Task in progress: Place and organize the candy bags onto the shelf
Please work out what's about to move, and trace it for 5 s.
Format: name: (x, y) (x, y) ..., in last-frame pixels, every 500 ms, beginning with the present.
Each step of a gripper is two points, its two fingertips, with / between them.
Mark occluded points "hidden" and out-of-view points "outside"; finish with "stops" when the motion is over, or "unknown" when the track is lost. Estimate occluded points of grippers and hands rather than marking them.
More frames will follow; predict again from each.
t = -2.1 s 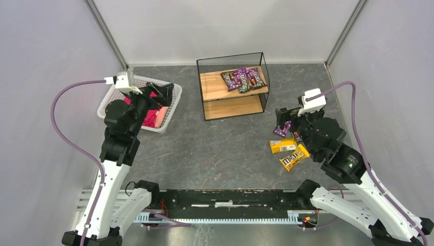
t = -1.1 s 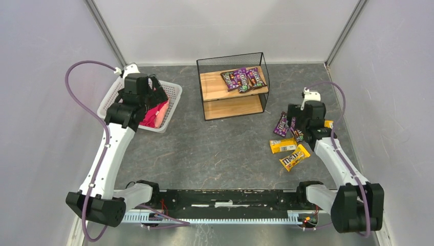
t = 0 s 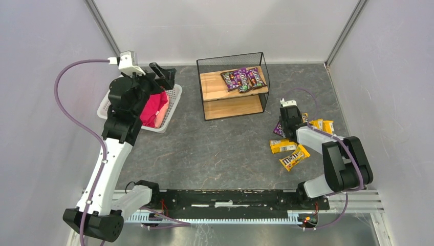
purple candy bag: hidden hidden (265, 131) (229, 148) (227, 151) (226, 152) (225, 151) (221, 151) stops
robot's right gripper: (290, 132)/(299, 131) (293, 130)/(295, 130) (267, 133)/(268, 132) (232, 151)/(236, 148) (225, 158)/(237, 146) (235, 157)/(245, 154) (232, 156)/(238, 156) (227, 162)/(235, 159) (229, 158)/(239, 145) (216, 158)/(228, 148) (218, 156)/(228, 149)

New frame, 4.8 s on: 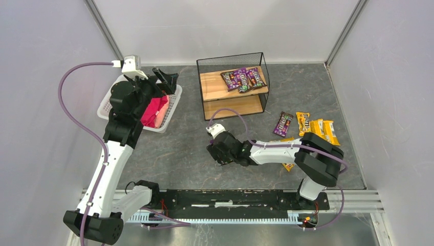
purple candy bag: (219, 151) (220, 151) (221, 143) (219, 105) (218, 82) hidden hidden hidden (218, 80) stops
robot's right gripper: (216, 157)/(228, 148) (220, 155)/(226, 150) (221, 151)/(225, 148) (220, 112)/(225, 110) (212, 84)/(218, 83) (212, 80)/(217, 79) (218, 82)/(223, 81) (215, 80)/(225, 79) (229, 87)/(243, 83) (278, 127)/(294, 125) (278, 123)/(294, 127)

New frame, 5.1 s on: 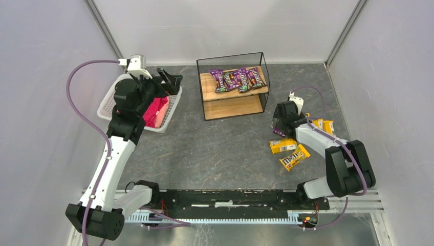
purple and brown candy bag: (283, 124) hidden hidden hidden hidden (228, 75) (210, 75) (205, 81) (206, 82) stops
robot's right gripper: (277, 125)/(292, 129) (276, 126)/(289, 129) (277, 127)/(286, 129) (282, 129)/(288, 130) (284, 122)/(289, 122) (240, 89)/(246, 88) (210, 81)/(215, 81) (206, 87)/(211, 86) (206, 86)/(211, 86) (206, 86)/(213, 86) (205, 83)/(217, 82)

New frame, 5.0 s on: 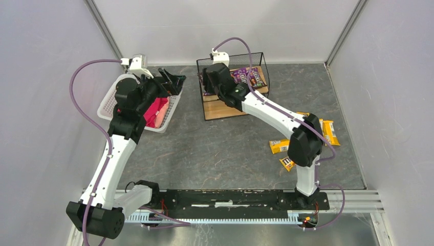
yellow candy bag with logo: (294, 158) (294, 158) (294, 158) (294, 158) hidden (286, 159) (252, 159) (240, 160) (243, 151) (247, 143) (248, 118)
robot's left gripper: (168, 77)/(184, 76) (169, 78)/(185, 76) (171, 81)/(187, 79) (166, 58)/(182, 53) (164, 66)/(181, 62) (162, 65)/(179, 61) (162, 65)/(179, 62) (164, 66)/(180, 63) stops
robot's right gripper: (206, 83)/(217, 82) (251, 117)/(269, 111) (268, 150)/(288, 147) (272, 154)/(292, 154) (286, 157)/(303, 163) (276, 158)/(286, 160) (244, 164)/(253, 159) (238, 169)/(251, 158) (245, 169)/(253, 163) (252, 152)/(257, 149) (252, 122)/(257, 120)

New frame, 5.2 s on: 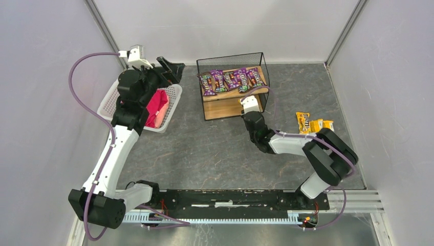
yellow candy bag with logo: (248, 109) (245, 107) (245, 107) (245, 107) (243, 106) (245, 105) (252, 102) stops
robot's right gripper: (250, 116)/(255, 114) (243, 109)/(258, 106) (249, 119)/(262, 119) (244, 117)/(252, 121) (247, 111)/(251, 114) (250, 110)/(250, 110) (256, 104)/(256, 104) (256, 104)/(256, 105) (254, 104)/(260, 112) (255, 130)/(271, 131) (282, 138)/(297, 142)

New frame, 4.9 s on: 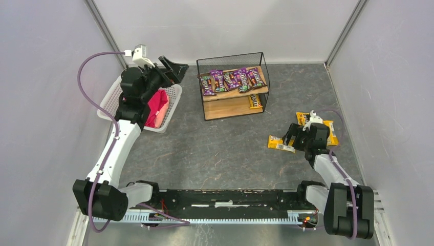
yellow candy bag with white label: (282, 144) (267, 145) (244, 147) (244, 147) (246, 147) (248, 141) (244, 129) (236, 113) (236, 111) (237, 109) (238, 106)
robot's right gripper: (282, 138)/(298, 142) (269, 143)/(280, 145) (252, 152)/(263, 151) (251, 151)/(261, 150) (250, 153)/(258, 150) (253, 150)/(255, 149) (243, 128)/(245, 127) (236, 115)/(245, 113) (237, 129)/(248, 131) (233, 119)/(239, 125) (237, 115)/(238, 117)

